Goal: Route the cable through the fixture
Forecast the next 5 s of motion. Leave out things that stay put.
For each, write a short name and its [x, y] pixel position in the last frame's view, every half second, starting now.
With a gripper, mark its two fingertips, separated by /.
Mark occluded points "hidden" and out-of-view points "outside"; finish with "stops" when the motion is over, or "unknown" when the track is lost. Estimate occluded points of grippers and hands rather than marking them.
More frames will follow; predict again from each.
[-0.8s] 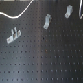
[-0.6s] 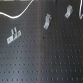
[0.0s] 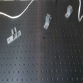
robot gripper: outside outside outside outside [66, 5]/[67, 4] [67, 6]/[68, 4] [67, 6]/[68, 5] [66, 7]/[67, 5] [67, 5]/[68, 4] [67, 3]/[68, 2] [65, 4]/[66, 3]

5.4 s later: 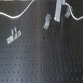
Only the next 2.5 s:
robot gripper: [63, 5]/[64, 4] [64, 5]/[65, 4] [65, 6]/[66, 5] [65, 8]/[66, 7] [64, 11]/[65, 9] [63, 13]/[64, 11]

